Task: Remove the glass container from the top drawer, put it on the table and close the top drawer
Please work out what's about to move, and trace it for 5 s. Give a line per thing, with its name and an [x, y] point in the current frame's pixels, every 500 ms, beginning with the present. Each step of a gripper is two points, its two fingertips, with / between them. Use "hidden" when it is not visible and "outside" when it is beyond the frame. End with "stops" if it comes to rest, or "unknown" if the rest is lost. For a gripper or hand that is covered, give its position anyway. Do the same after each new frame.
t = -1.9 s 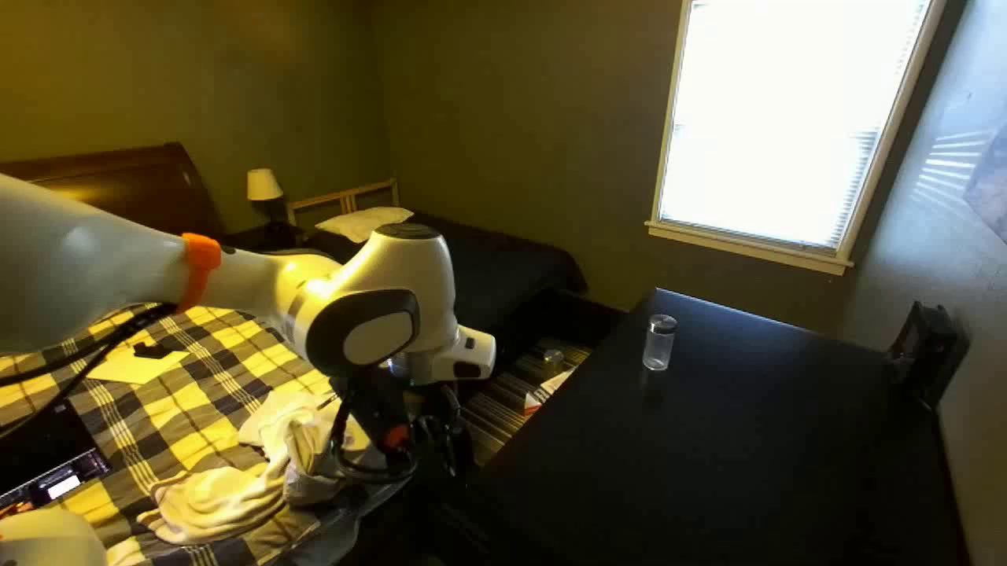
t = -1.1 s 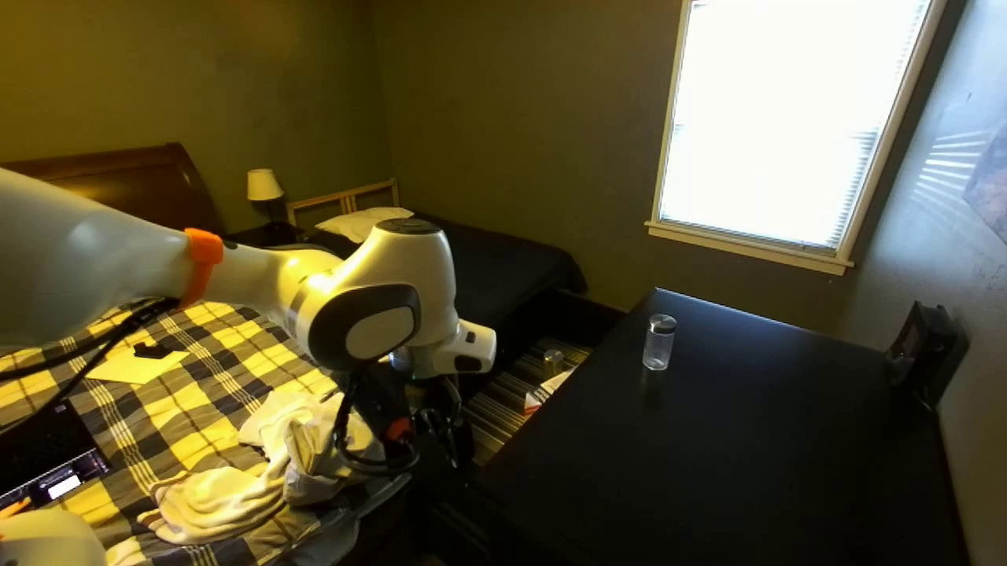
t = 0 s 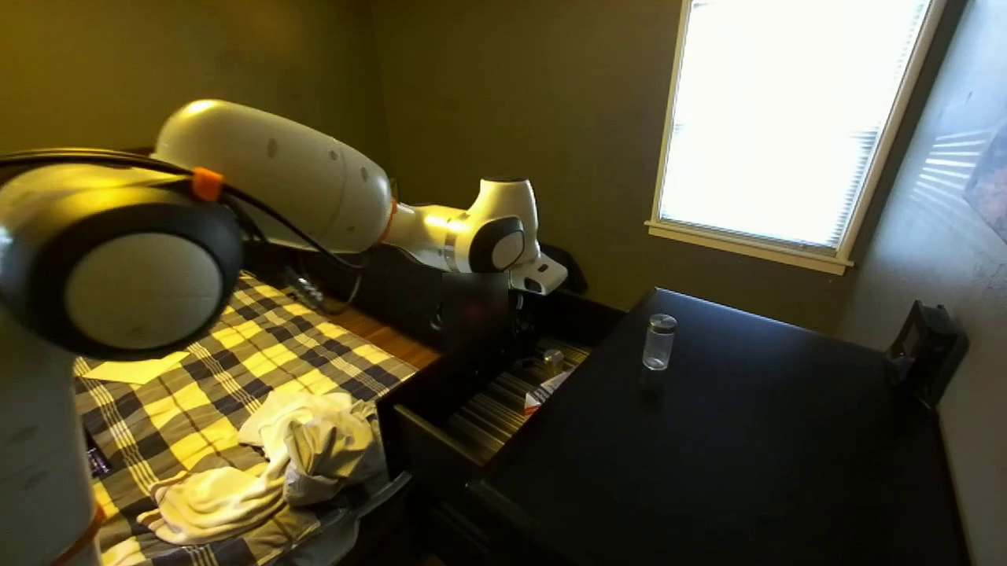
clear glass jar: [552, 365] [552, 365] [552, 365] [552, 365] [552, 365] [552, 363] [554, 352] [566, 328] [585, 323] [610, 337] [624, 337]
gripper: [530, 366]/[523, 338] [535, 347]/[540, 323] [539, 346]/[545, 322] [547, 361]/[553, 336] [555, 367]/[561, 341] [560, 370]/[564, 353] [560, 361]/[563, 348] [566, 325]/[571, 315] [592, 321]/[601, 313] [620, 348]/[630, 338] [630, 328]/[643, 305]

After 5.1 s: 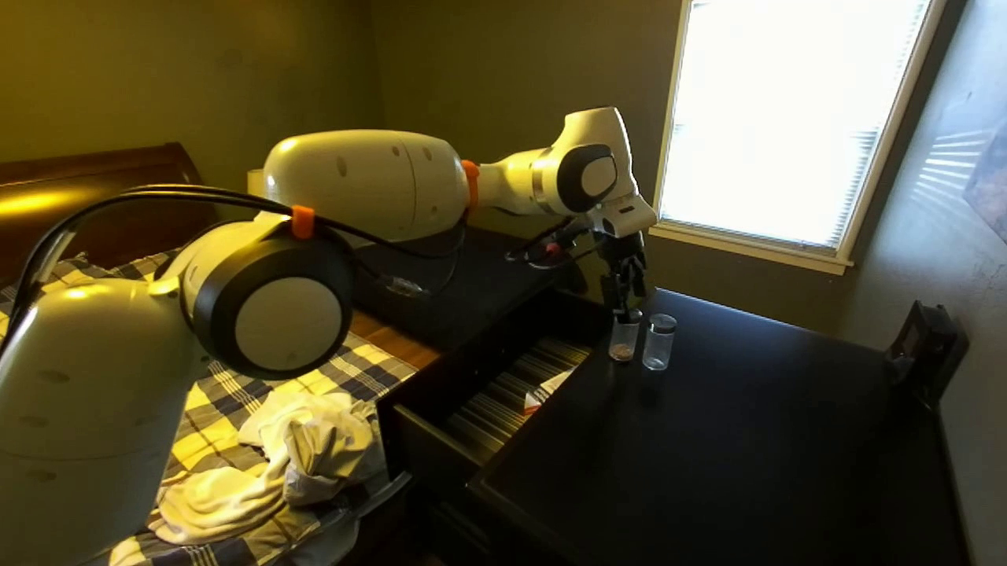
black wooden drawer: [508, 392] [508, 392] [508, 392] [508, 392] [508, 392] [508, 392] [508, 392] [510, 392] [518, 396] [536, 406] [554, 415]
gripper: [629, 323]/[642, 299] [597, 307]/[610, 282] [509, 294]/[520, 270] [471, 299]/[489, 277] [468, 305]/[490, 285] [469, 316]/[493, 299] [475, 328]/[501, 311] [478, 331]/[503, 314] [491, 336]/[516, 318] [519, 346]/[542, 326] [548, 354]/[570, 330]

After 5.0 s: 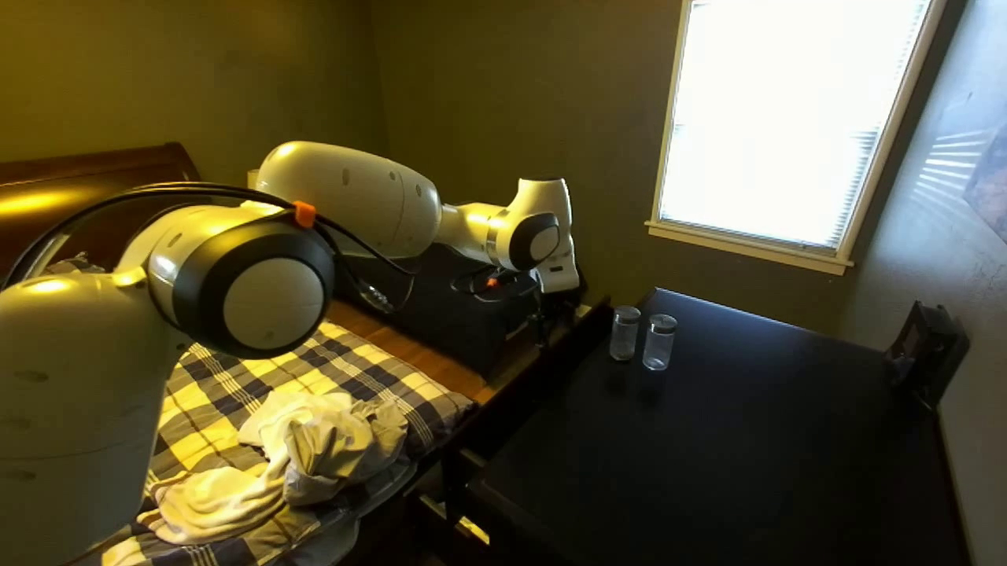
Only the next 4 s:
black wooden drawer: [554, 415] [569, 424] [572, 426] [573, 426] [573, 426] [573, 426] [578, 429] stops
gripper: [548, 354]/[570, 330] [572, 364]/[593, 338] [581, 364]/[600, 337] [557, 342]/[575, 317] [534, 363]/[557, 341] [547, 380]/[571, 358] [563, 385]/[587, 361] [553, 375]/[576, 351] [510, 339]/[521, 314]

